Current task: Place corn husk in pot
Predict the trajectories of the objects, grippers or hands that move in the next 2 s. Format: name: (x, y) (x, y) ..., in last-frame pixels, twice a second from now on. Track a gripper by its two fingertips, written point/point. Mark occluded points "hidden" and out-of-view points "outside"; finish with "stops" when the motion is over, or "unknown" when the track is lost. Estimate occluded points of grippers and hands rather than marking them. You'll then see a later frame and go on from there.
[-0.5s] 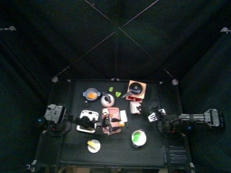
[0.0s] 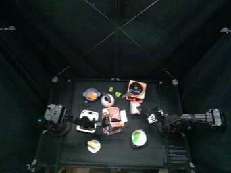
robot's right gripper: (147, 117)/(148, 117) (143, 129)/(144, 128) (141, 137)/(141, 136) (139, 138)/(139, 136) (138, 139)/(138, 133)

